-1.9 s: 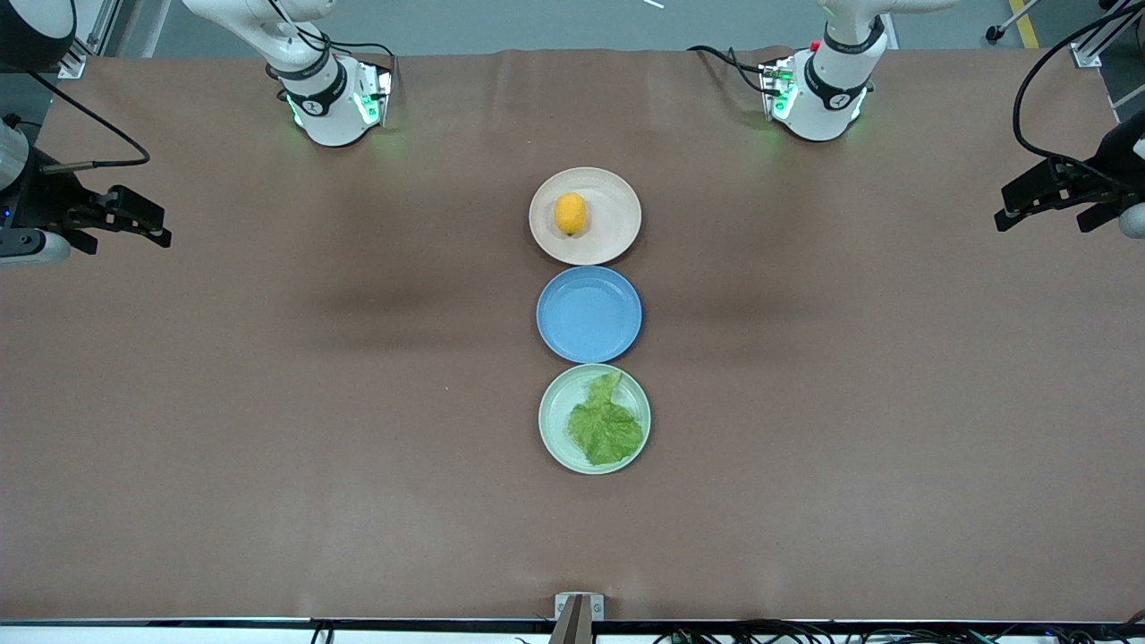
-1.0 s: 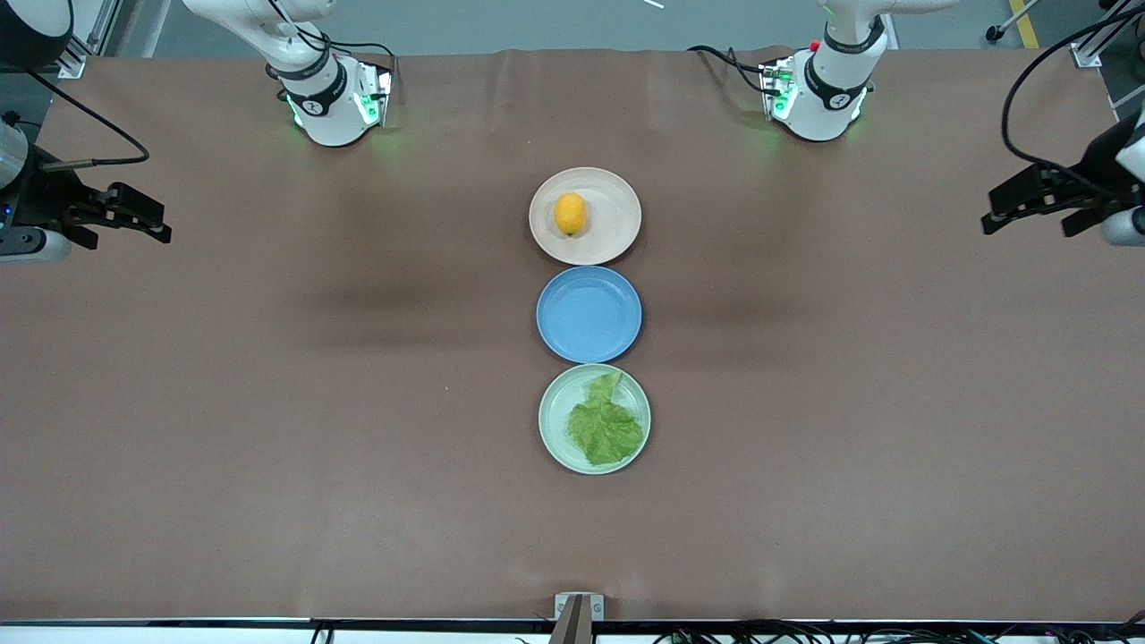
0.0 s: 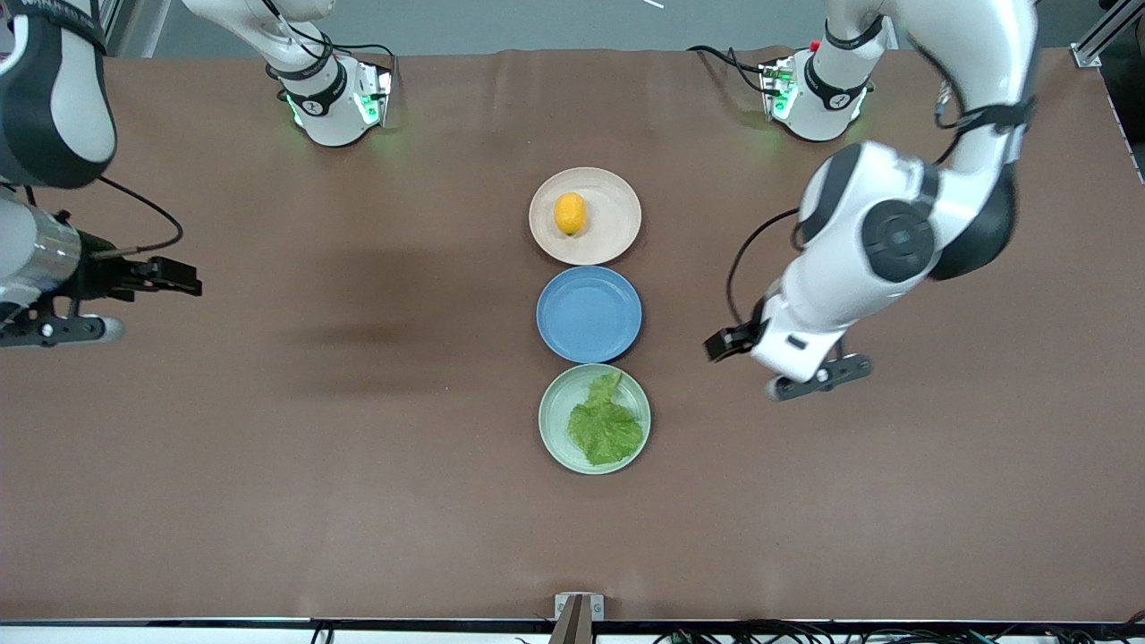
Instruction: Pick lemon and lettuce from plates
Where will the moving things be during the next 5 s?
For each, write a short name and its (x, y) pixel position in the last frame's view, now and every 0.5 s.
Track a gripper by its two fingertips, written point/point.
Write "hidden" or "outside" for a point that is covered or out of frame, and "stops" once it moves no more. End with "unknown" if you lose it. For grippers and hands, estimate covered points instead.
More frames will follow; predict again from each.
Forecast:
yellow lemon: (571, 215) (571, 215) (571, 215) (571, 215) (571, 215) (571, 215) (534, 234) (486, 260) (439, 285) (368, 322) (311, 354)
green lettuce leaf: (605, 422) (605, 422) (605, 422) (605, 422) (607, 422) (611, 422) (662, 404) (727, 381) (791, 357) (808, 346) (819, 336)
robot's left gripper: (715, 357)/(769, 341) (639, 421)/(679, 394) (600, 433)/(633, 404) (594, 427)/(627, 399) (599, 425)/(628, 400) (608, 420)/(617, 412) (606, 427)/(609, 425) (702, 412)/(705, 409) (791, 355)/(795, 353) (827, 334)/(832, 333) (822, 334)/(827, 333)
robot's right gripper: (137, 295)/(198, 289) (249, 280)/(304, 287) (434, 244)/(484, 253) (515, 221)/(560, 229) (539, 227)/(581, 232) (551, 210)/(593, 214) (558, 207)/(591, 210) (546, 224)/(575, 229) (433, 269)/(466, 273) (306, 325)/(339, 326) (297, 342)/(329, 343)

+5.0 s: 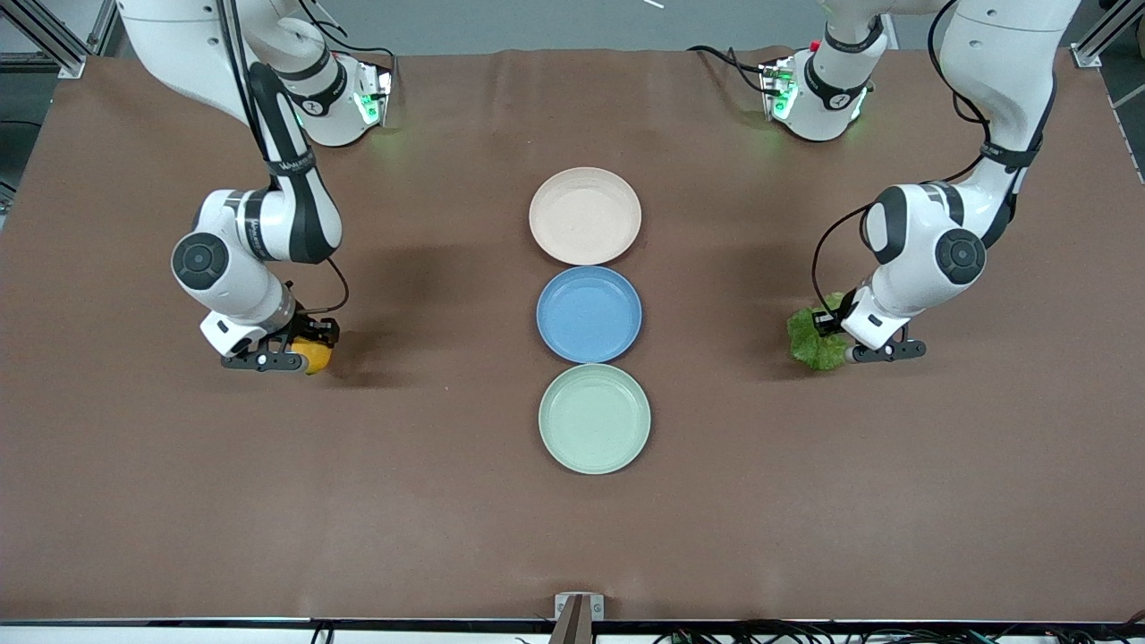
robot's left gripper: (822, 334)/(827, 333) (817, 336)/(848, 334) (878, 281)/(933, 280) (942, 258)/(1006, 259) (981, 238)/(1052, 238) (1006, 219)/(1079, 218) stops
robot's right gripper: (297, 342)/(328, 343) (308, 344)/(338, 343) (303, 344)/(344, 340) (242, 351)/(292, 345) (159, 338)/(222, 328) (130, 338)/(197, 335) (154, 334)/(220, 335) (122, 325)/(186, 324) (138, 295)/(201, 291) (137, 278)/(200, 274) (131, 259)/(196, 255)

